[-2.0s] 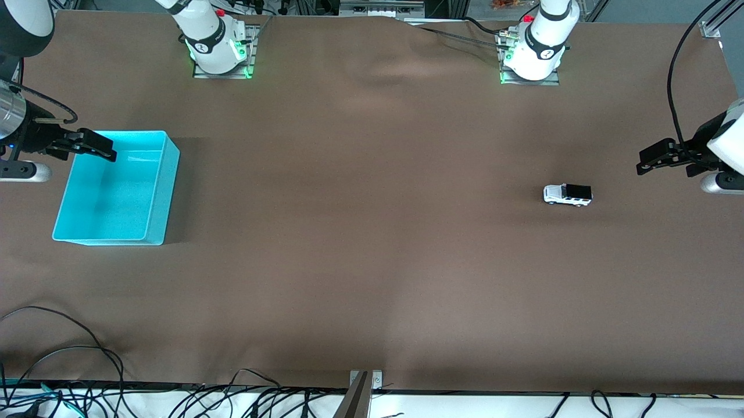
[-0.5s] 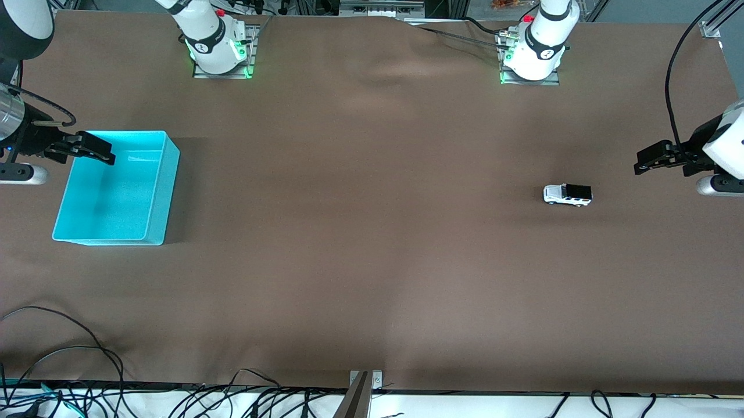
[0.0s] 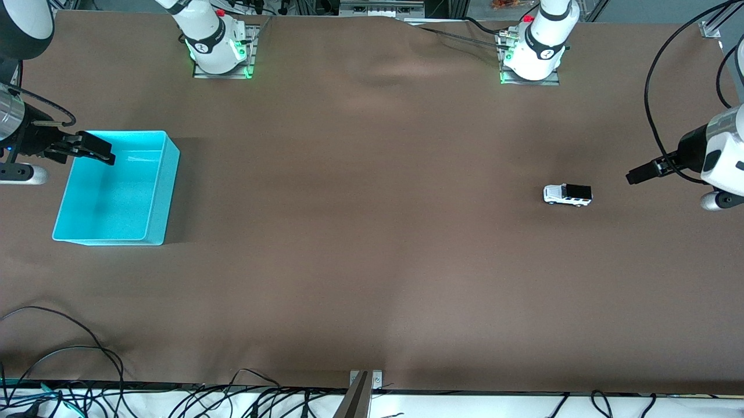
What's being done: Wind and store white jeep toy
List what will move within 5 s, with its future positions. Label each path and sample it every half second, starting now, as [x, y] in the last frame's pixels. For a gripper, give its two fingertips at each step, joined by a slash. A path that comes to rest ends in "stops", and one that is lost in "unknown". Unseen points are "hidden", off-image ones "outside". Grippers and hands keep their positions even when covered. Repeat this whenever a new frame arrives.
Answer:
white toy jeep with black roof: [567, 195] [567, 195] [567, 195] [567, 195] [567, 195] [565, 195] [553, 196] [541, 196] [536, 195] [552, 196] [575, 196]
robot's left gripper: [630, 179]/[668, 165] [625, 186]/[650, 157] [612, 199]/[623, 165] [597, 207]/[597, 175] [583, 204]/[580, 175] [575, 204]/[571, 179] [574, 203]/[572, 188] [548, 204]/[546, 189] [539, 201]/[538, 186] [552, 201]/[550, 187] [582, 202]/[580, 188]

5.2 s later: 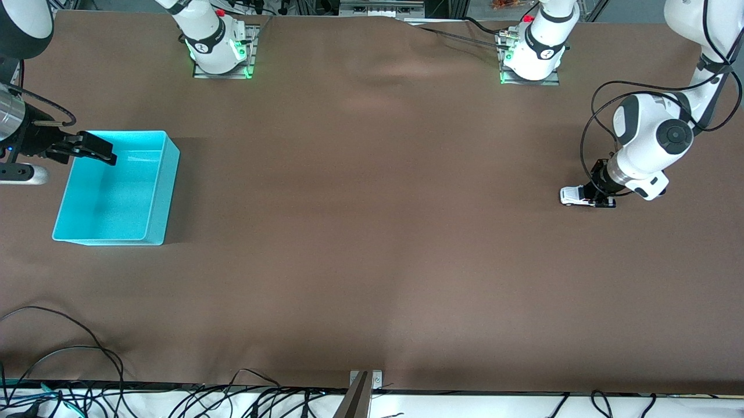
white toy jeep with black roof: [585, 196] [589, 196] [594, 196] [574, 195] [537, 191] [486, 186] [428, 182] [365, 177] [310, 174] [272, 171] [255, 170]
robot's left gripper: [591, 202]/[589, 188] [608, 205]/[606, 187] [651, 219]/[645, 189] [686, 220]/[687, 186] [711, 216]/[726, 184] [709, 210]/outside [684, 201]/[729, 194] [682, 198]/[726, 192] [665, 175]/[713, 171] stops

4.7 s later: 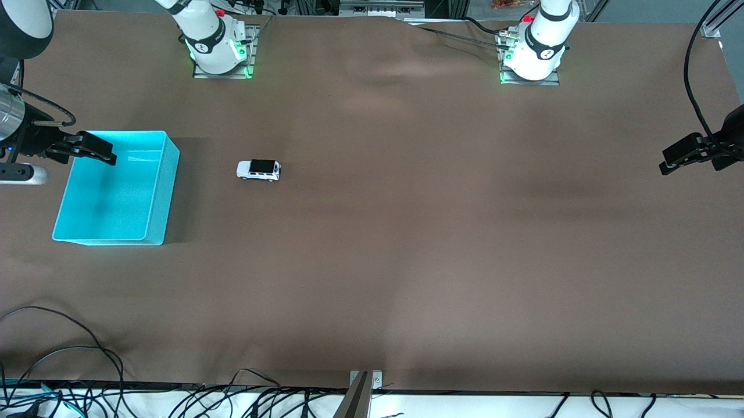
robot's left gripper: [663, 170]/[713, 166] [663, 170]/[712, 166] [662, 170]/[712, 166] [662, 170]/[711, 166] [661, 170]/[710, 166] [655, 170]/[702, 167] [651, 173]/[697, 170] [650, 173]/[696, 170] stops
robot's right gripper: [70, 159]/[113, 161] [70, 159]/[113, 161] [72, 160]/[115, 162] [96, 171]/[135, 173] [132, 163]/[165, 168] [164, 161]/[193, 171] [190, 156]/[212, 174] [207, 148]/[218, 173] [228, 143]/[231, 170] [245, 144]/[247, 170] [253, 146]/[255, 172]

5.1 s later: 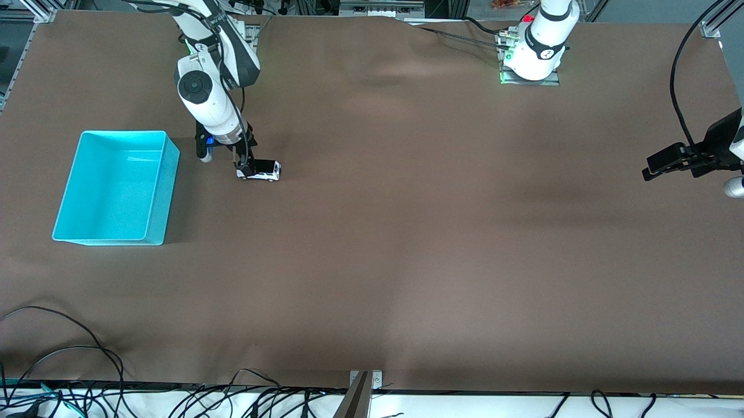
white toy jeep with black roof: [258, 170] [257, 170] [257, 169] [255, 167] [244, 166] [212, 164] [170, 157] [126, 152] [117, 157] [118, 165] [120, 172]
robot's right gripper: [254, 147]/[255, 173] [256, 149]/[257, 175] [260, 151]/[262, 177] [262, 159]/[263, 173] [252, 158]/[253, 173] [216, 154]/[223, 168] [169, 147]/[181, 157] [121, 140]/[136, 148] [108, 145]/[123, 152] [114, 155]/[129, 161] [116, 162]/[130, 168]

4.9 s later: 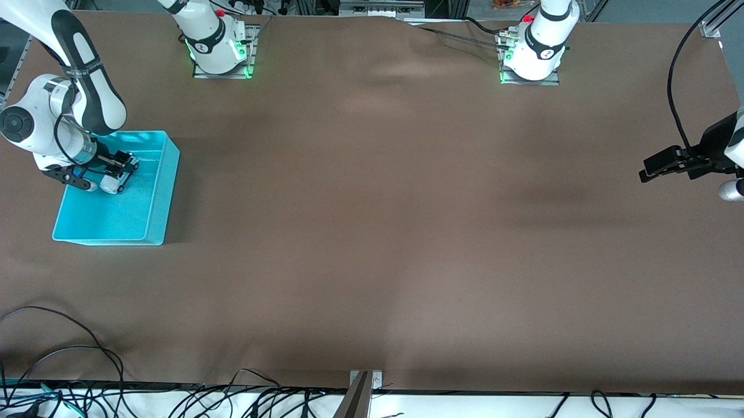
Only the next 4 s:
robot's right gripper: [116, 162]/[130, 168] [108, 157]/[133, 167] [91, 146]/[119, 158] [79, 131]/[110, 143] [47, 113]/[80, 126] [40, 103]/[78, 111] [71, 113]/[114, 120] [61, 124]/[105, 128] [62, 130]/[107, 134]

